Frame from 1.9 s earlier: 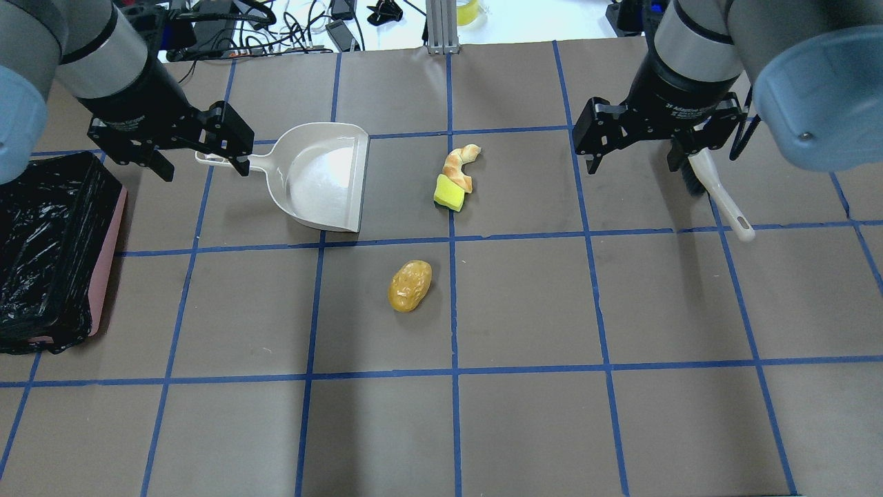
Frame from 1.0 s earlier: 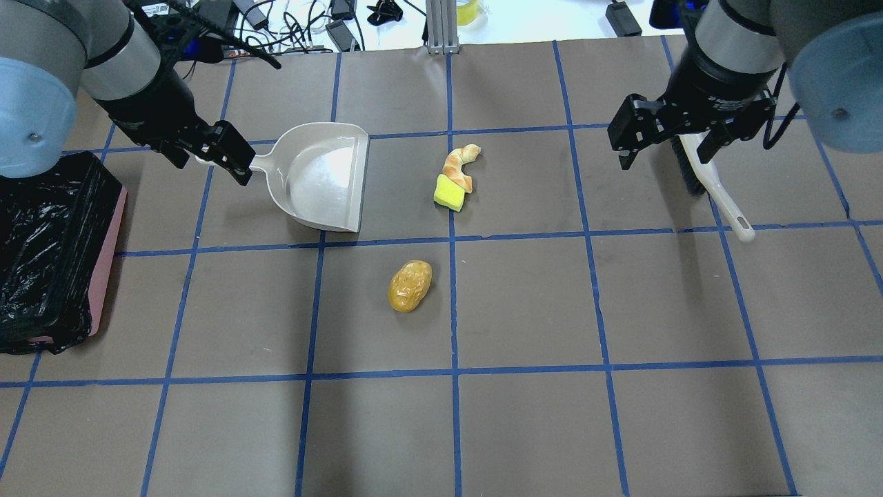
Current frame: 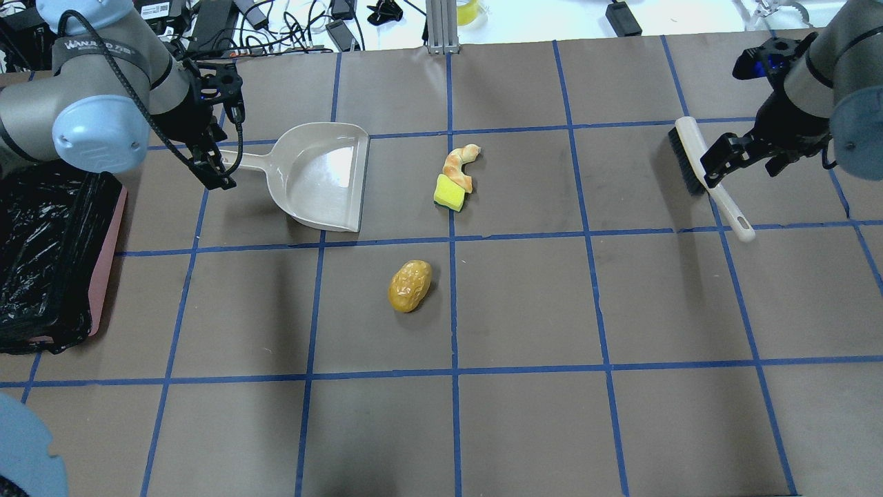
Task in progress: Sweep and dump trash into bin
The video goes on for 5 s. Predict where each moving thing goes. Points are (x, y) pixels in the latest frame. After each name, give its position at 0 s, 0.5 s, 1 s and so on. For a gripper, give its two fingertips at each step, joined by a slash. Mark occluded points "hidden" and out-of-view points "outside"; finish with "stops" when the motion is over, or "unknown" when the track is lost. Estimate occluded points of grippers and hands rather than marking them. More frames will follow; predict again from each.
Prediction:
white dustpan: (312, 174) (312, 174) (312, 174) (312, 174) (312, 174) (312, 174) (312, 174) (306, 174) (322, 175) (335, 179) (333, 183)
white brush with black bristles: (706, 174) (706, 174) (706, 174) (706, 174) (706, 174) (706, 174) (705, 169) (634, 160) (562, 172) (518, 191) (482, 202)
robot's left gripper: (223, 143)/(232, 186) (243, 147)/(238, 189) (251, 142)/(244, 182) (258, 149)/(251, 188) (253, 156)/(247, 194) (259, 163)/(254, 200) (262, 168)/(261, 203) (265, 180)/(265, 193) (278, 186)/(278, 190) (293, 190)/(293, 193) (290, 195)/(290, 199)
robot's right gripper: (710, 184)/(767, 174) (714, 189)/(767, 176) (720, 198)/(770, 186) (713, 214)/(758, 203) (716, 217)/(750, 209) (724, 219)/(737, 216) (717, 211)/(731, 208) (647, 205)/(662, 203) (557, 212)/(571, 212) (511, 233)/(525, 235) (482, 248)/(496, 249)

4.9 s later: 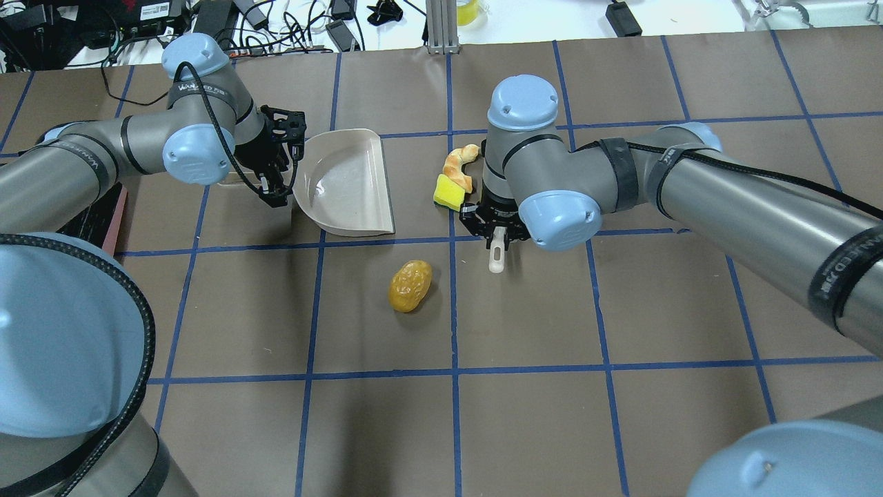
white dustpan: (334, 182) (331, 183) (330, 184) (329, 184) (329, 185) (323, 204) (316, 226) (313, 251) (315, 275) stops
white brush with black bristles: (495, 204) (445, 194) (412, 195) (381, 197) (350, 198) (376, 218) (414, 242) (441, 272) (437, 308) (402, 302) (374, 290)
toy croissant: (461, 166) hidden hidden hidden hidden hidden hidden (322, 223) (323, 246) hidden hidden
yellow sponge piece: (448, 193) (421, 187) hidden hidden hidden hidden hidden (301, 270) (302, 296) stops
robot's left gripper: (292, 194)/(292, 198) (289, 196)/(288, 199) (289, 196)/(289, 200) (289, 196)/(288, 199) (288, 195)/(288, 198) (284, 201)/(283, 205) (266, 233)/(266, 237) (266, 268)/(265, 272) (266, 284)/(265, 288) stops
robot's right gripper: (491, 245)/(505, 247) (437, 236)/(451, 239) (376, 230)/(389, 234) (320, 240)/(333, 245) (326, 238)/(340, 242) (376, 228)/(391, 231) (420, 273)/(436, 276) (439, 334)/(455, 338) (419, 357)/(434, 360) (393, 350)/(407, 354) (342, 338)/(357, 342)

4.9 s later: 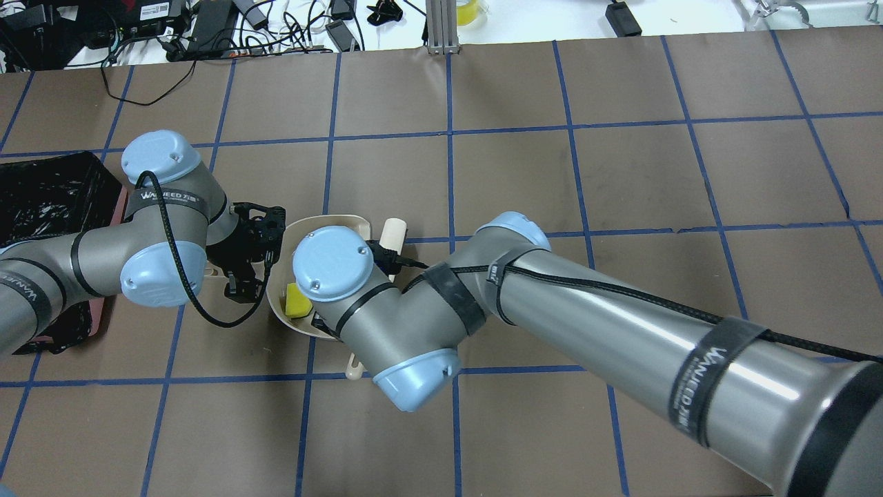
white dustpan: (315, 276) (312, 274) (310, 272) (311, 262) (313, 249) (259, 204) (127, 157) (22, 189) hidden hidden hidden
white brush with black bristles: (375, 293) (370, 280) (365, 268) (433, 225) (521, 172) (621, 141) (672, 155) (700, 166) (704, 172) stops
toy croissant: hidden hidden hidden hidden (316, 217) (262, 176) (138, 128) hidden hidden hidden hidden
yellow sponge piece: (301, 300) (296, 295) (292, 290) (295, 280) (301, 268) (253, 227) (122, 183) (10, 217) hidden hidden hidden
golden toy potato: hidden hidden hidden hidden (333, 240) (282, 197) (148, 147) (26, 177) hidden (0, 258) (18, 270)
robot's left gripper: (265, 285)/(265, 289) (264, 282)/(264, 286) (264, 274)/(263, 278) (270, 265)/(269, 270) (272, 260)/(272, 265) (224, 228)/(225, 232) (85, 190)/(86, 194) outside outside outside outside
robot's right gripper: (355, 340)/(370, 344) (321, 331)/(335, 335) (340, 319)/(355, 322) (395, 280)/(412, 282) (512, 219)/(529, 219) (623, 192)/(640, 191) (679, 205)/(694, 204) (708, 215)/(723, 214) (713, 220)/(727, 220) (712, 222)/(727, 221) (703, 218)/(741, 217)

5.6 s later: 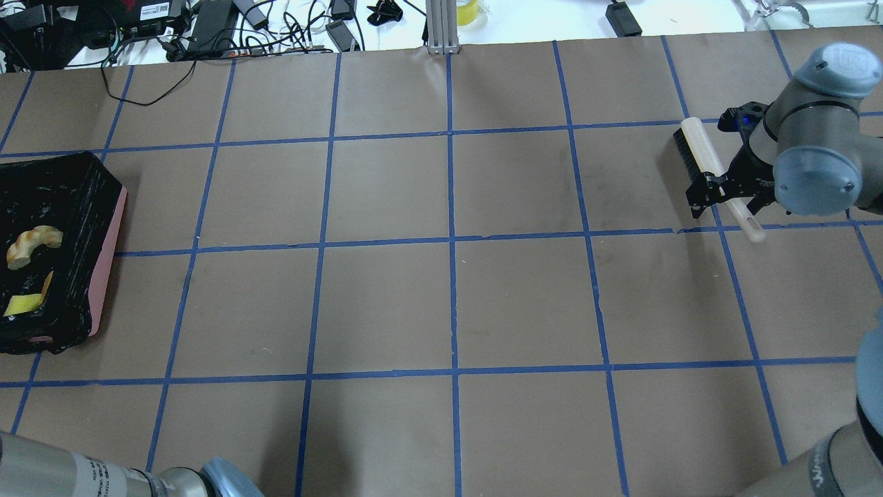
white dustpan: hidden (19, 169) (105, 138) (210, 142) (269, 152) (304, 164) (313, 169) (320, 170) stops
robot's left gripper: outside outside (124, 140)/(123, 145) (215, 149)/(214, 153) (257, 155)/(256, 159) (267, 165)/(266, 169) (276, 166)/(272, 185) (283, 143)/(277, 180) (260, 124)/(260, 162) (226, 102)/(246, 141) (212, 109)/(256, 140)
robot's right gripper: (696, 215)/(747, 214) (694, 211)/(746, 214) (694, 207)/(746, 210) (688, 205)/(741, 210) (689, 200)/(742, 205) (713, 187)/(773, 192) (716, 162)/(788, 165) (633, 162)/(707, 163) (607, 162)/(681, 161) stops

